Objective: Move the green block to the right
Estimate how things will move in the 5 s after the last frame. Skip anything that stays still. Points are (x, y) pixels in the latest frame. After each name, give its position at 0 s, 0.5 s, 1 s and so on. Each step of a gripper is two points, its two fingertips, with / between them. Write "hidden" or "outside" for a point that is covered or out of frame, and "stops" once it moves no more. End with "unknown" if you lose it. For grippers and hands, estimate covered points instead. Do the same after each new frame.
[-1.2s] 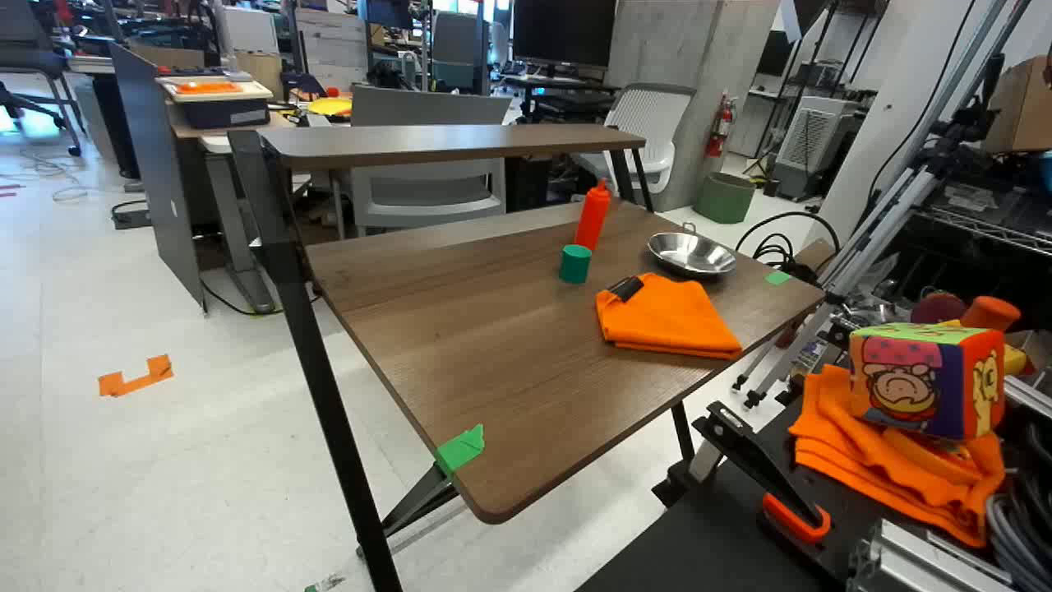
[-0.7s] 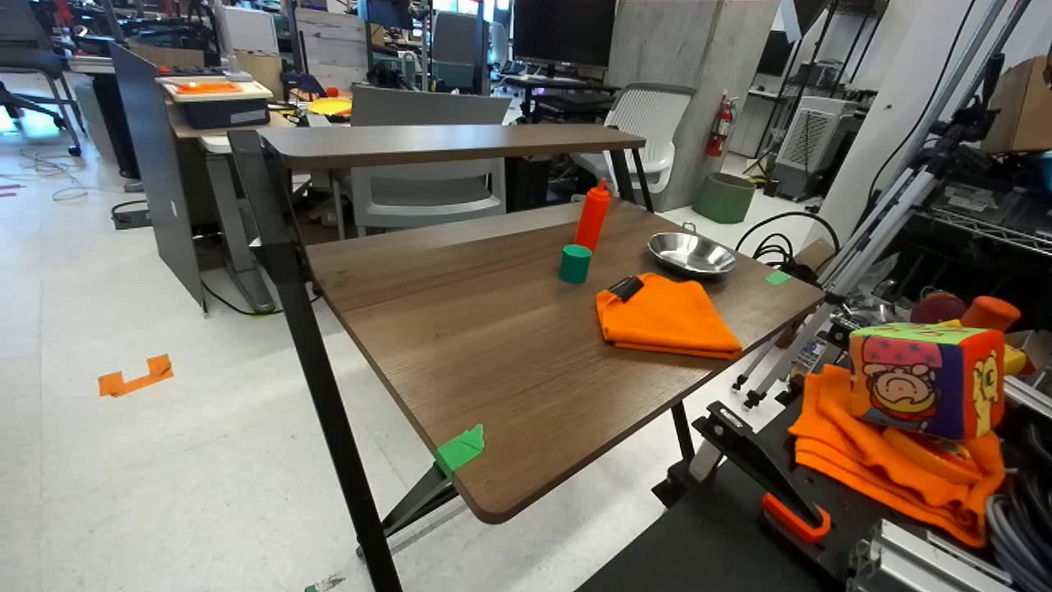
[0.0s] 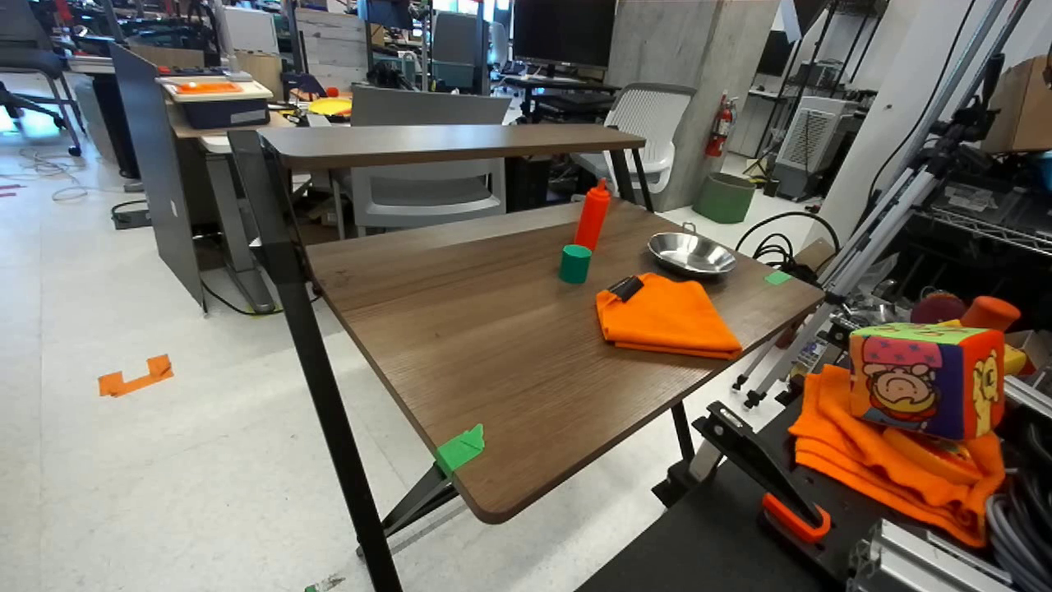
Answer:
green cylindrical block: (575, 263) (575, 263) (575, 263) (575, 263) (575, 263) (575, 263) (575, 263) (575, 263) (574, 257) (573, 226) (604, 118)
gripper: outside outside (776, 48)/(724, 37) (694, 122)/(643, 126) (670, 174)/(620, 186) (665, 211)/(615, 230) (636, 226)/(583, 243) (608, 236)/(555, 251) (595, 256)/(558, 268) (585, 238)/(560, 246) (612, 104)/(584, 102)

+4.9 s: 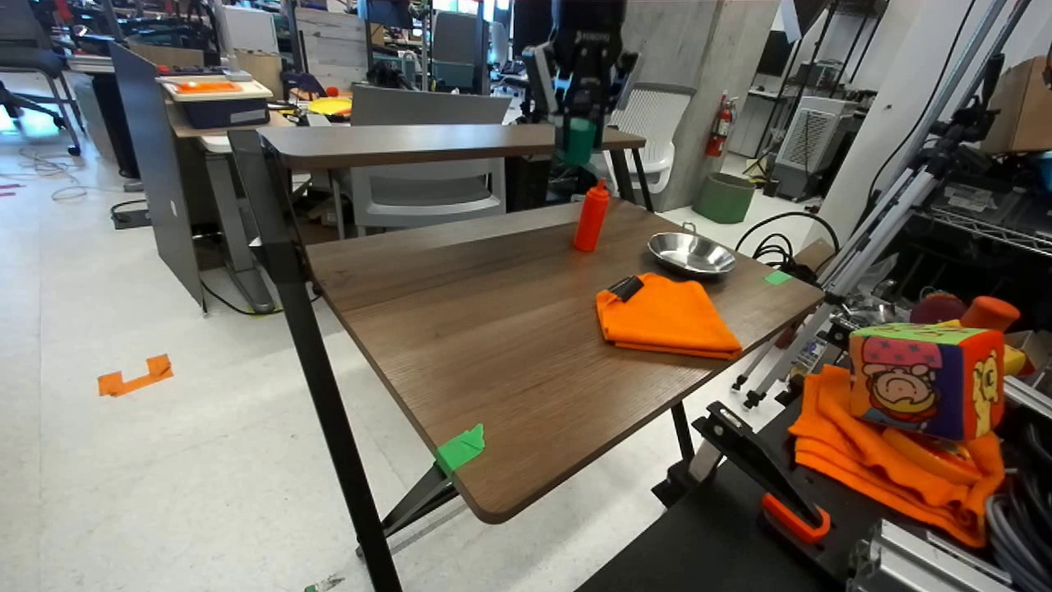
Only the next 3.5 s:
green cylindrical block: (577, 140) (679, 60) (675, 106) (663, 162) (652, 202) (640, 221) stops
gripper: (593, 145)/(566, 147) (693, 62)/(666, 56) (702, 131)/(678, 128) (676, 177)/(653, 175) (664, 210)/(642, 210) (651, 228)/(629, 228) (657, 202)/(610, 201) (675, 137)/(625, 134)

